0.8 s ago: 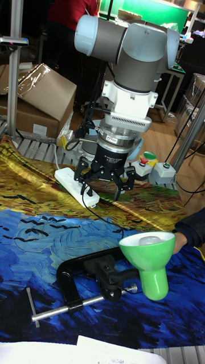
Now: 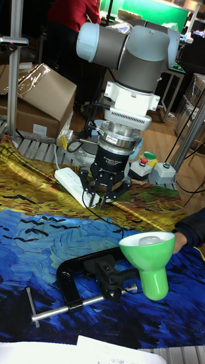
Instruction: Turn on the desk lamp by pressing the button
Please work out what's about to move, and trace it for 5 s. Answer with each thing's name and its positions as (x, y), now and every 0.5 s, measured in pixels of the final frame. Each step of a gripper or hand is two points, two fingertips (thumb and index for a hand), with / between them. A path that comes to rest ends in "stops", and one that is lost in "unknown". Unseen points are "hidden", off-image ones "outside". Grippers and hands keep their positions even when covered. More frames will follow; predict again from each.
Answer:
green clip-on desk lamp: (136, 265) (136, 265) (136, 265) (98, 272) (38, 249) (23, 240) (7, 231) (4, 229) stops
black C-clamp: (95, 279) (95, 279) (95, 279) (73, 284) (43, 268) (32, 260) (21, 253) (19, 251) stops
black two-finger gripper: (91, 206)/(102, 209) (93, 216)/(98, 217) (95, 228)/(99, 229) (103, 240)/(107, 240) (96, 233)/(99, 234) (86, 217)/(90, 218) (77, 201)/(80, 203) (68, 195)/(71, 197) (57, 194)/(60, 196) (41, 202)/(45, 204) (20, 224)/(23, 225)
hand on the left: (160, 256)/(155, 253) (150, 248)/(141, 243) (151, 253)/(143, 251) (131, 270)/(127, 260) (105, 269)/(106, 259) (131, 272)/(130, 267) (157, 275)/(154, 275) (168, 266)/(165, 269) (168, 266)/(164, 269) (151, 266)/(142, 264) (110, 266)/(89, 251)

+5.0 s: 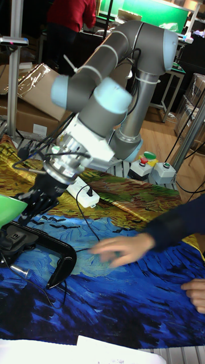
green clip-on desk lamp: (4, 229) (11, 229) (21, 230) (41, 233) (50, 234) stops
black C-clamp: (19, 251) (25, 250) (33, 249) (46, 252) (52, 252) stops
black two-finger gripper: (20, 224)/(23, 225) (17, 227)/(20, 229) (19, 230)/(22, 231) (37, 230)/(41, 231) (48, 232)/(52, 233) (54, 235)/(58, 236) (55, 236)/(59, 238) (55, 238)/(59, 240) (62, 233)/(65, 234) (79, 216)/(83, 218) (90, 206)/(93, 208)
hand on the left: (110, 266)/(89, 251) (96, 267)/(78, 257) (87, 268)/(72, 262) (101, 267)/(86, 261) (107, 267)/(92, 260) stops

